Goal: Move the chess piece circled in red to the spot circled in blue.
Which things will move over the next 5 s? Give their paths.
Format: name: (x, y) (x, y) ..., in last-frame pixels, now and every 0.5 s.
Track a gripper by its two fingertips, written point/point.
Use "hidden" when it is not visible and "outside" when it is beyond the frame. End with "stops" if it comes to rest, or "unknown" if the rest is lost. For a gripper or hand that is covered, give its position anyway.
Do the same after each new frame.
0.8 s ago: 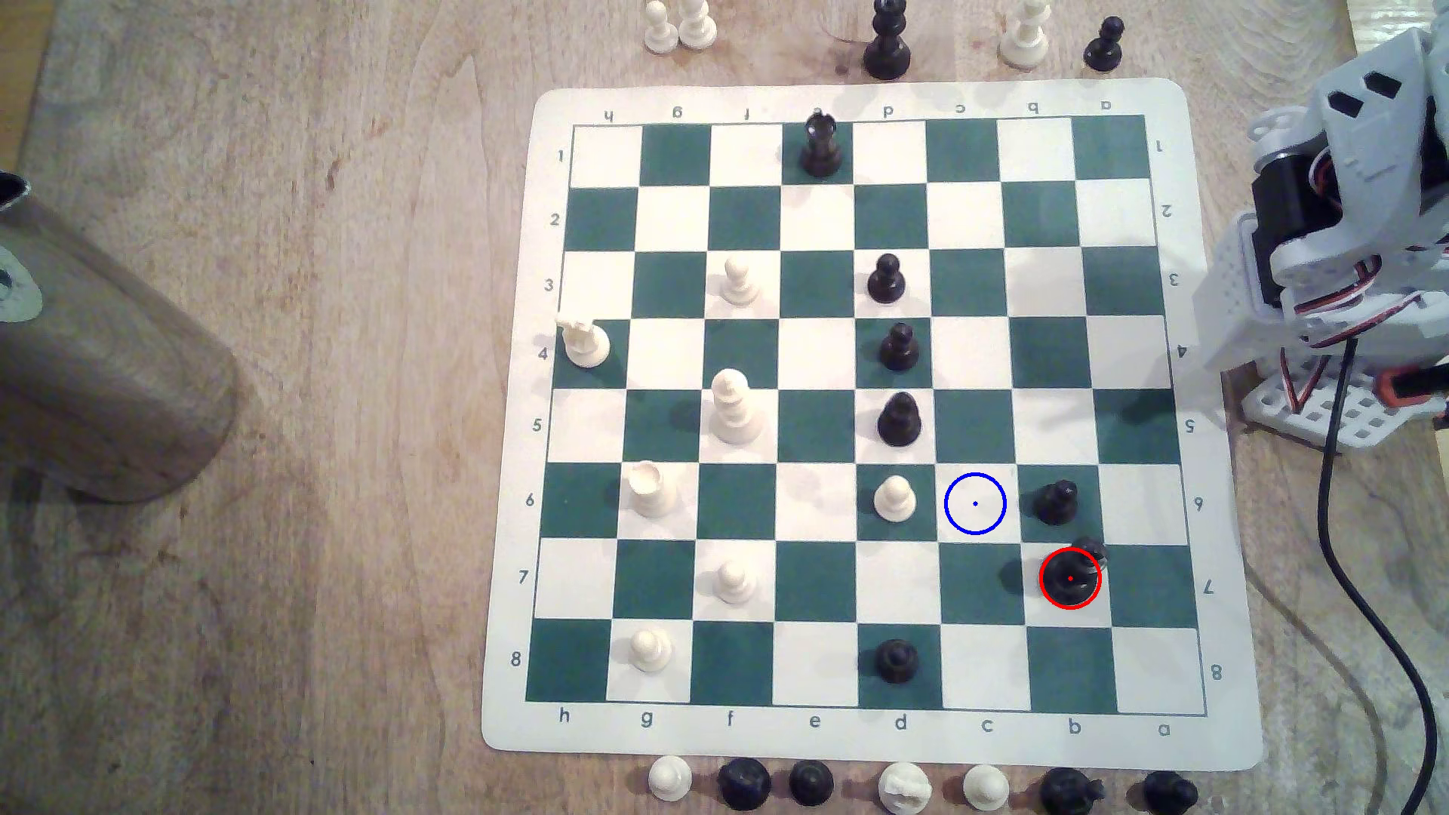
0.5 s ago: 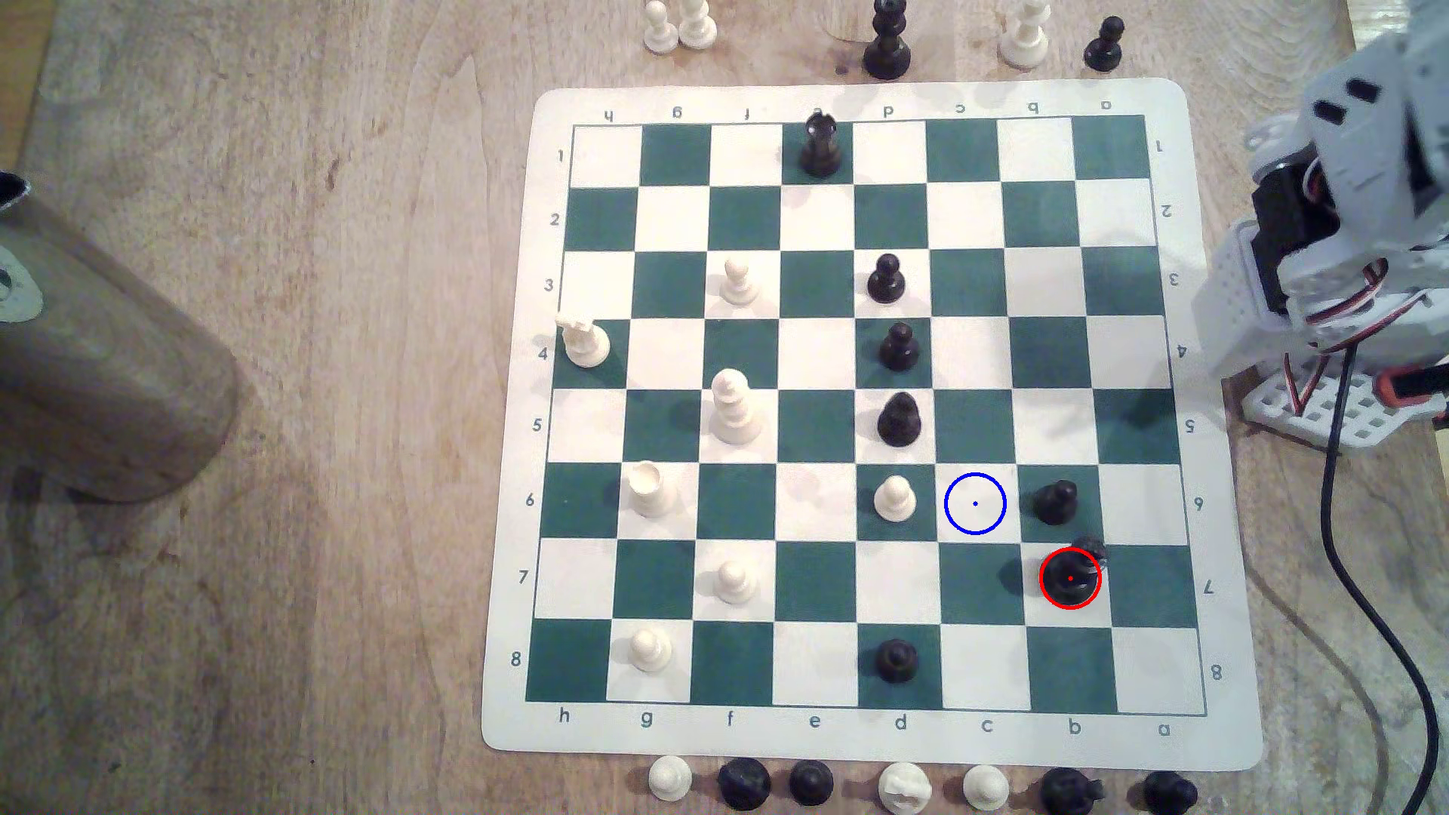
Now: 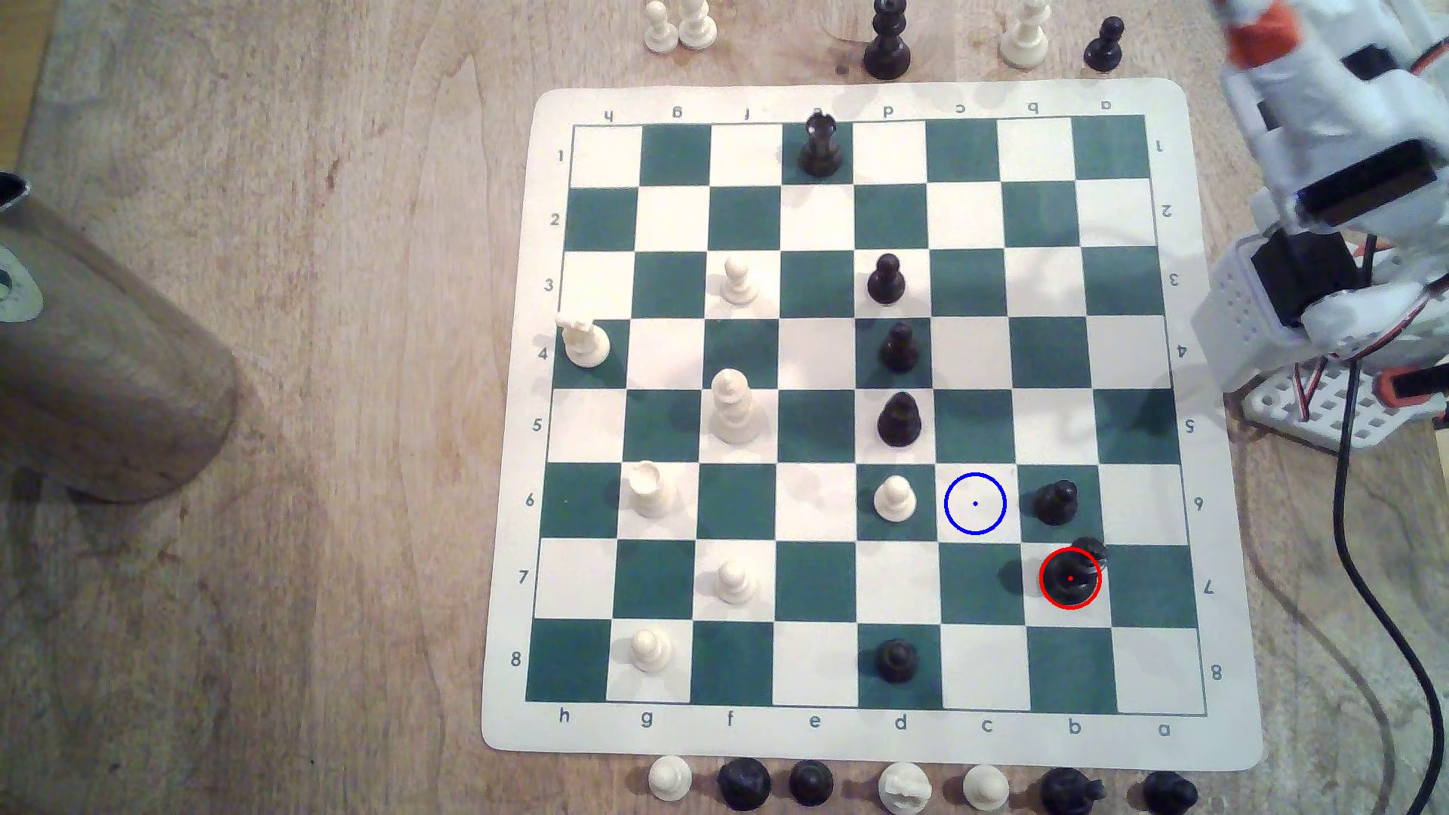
black chess king: (1073, 573) (1073, 573) (1073, 573) (1073, 573) (1073, 573) hidden hidden (1073, 568) (1039, 542) (995, 509) (977, 493)
gripper: (1188, 15)/(1188, 16) (990, 211)/(1020, 267) (1047, 467)/(1115, 535) (1072, 520)/(1115, 555) (1067, 539)/(1108, 571) (1063, 554)/(1097, 580) (1070, 555)/(1089, 569) (1083, 545)/(1102, 561) (992, 504)/(1007, 523) (972, 477)/(985, 495) (973, 472)/(986, 490)

